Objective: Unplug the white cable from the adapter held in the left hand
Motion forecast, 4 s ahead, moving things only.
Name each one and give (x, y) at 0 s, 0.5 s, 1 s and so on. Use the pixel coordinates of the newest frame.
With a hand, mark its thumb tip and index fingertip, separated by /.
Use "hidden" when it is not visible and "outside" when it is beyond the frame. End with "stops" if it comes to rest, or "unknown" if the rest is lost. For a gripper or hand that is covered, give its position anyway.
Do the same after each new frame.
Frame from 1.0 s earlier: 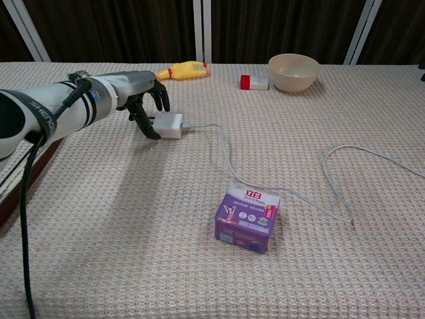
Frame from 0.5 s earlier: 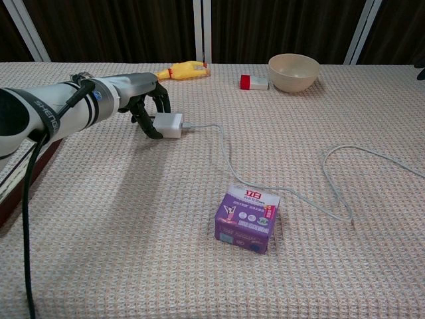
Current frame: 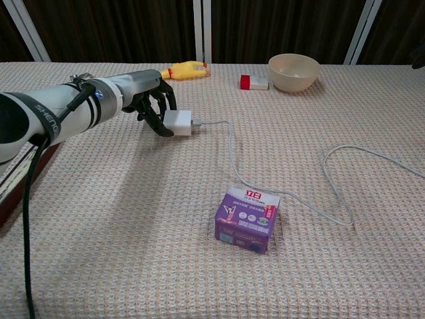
white power adapter: (177, 123) (193, 94) (197, 83) (201, 80) (206, 77) (209, 79) (205, 81) (182, 92) (157, 108)
white USB cable: (307, 177) (311, 172) (312, 168) (313, 166) (315, 166) (315, 167) (315, 168) (321, 168) (329, 167)
left robot hand: (172, 134)/(174, 112) (186, 108)/(191, 80) (191, 98)/(194, 70) (195, 94)/(197, 66) (200, 92)/(201, 64) (202, 94)/(205, 64) (198, 95)/(201, 66) (176, 106)/(179, 79) (150, 121)/(154, 95)
right robot hand: (412, 67)/(412, 52) (355, 72)/(339, 24) (263, 74)/(261, 48) (235, 79)/(238, 65) (227, 84)/(231, 71) (226, 86)/(231, 74) (229, 87)/(233, 75) (249, 88)/(254, 78) (276, 88)/(280, 78)

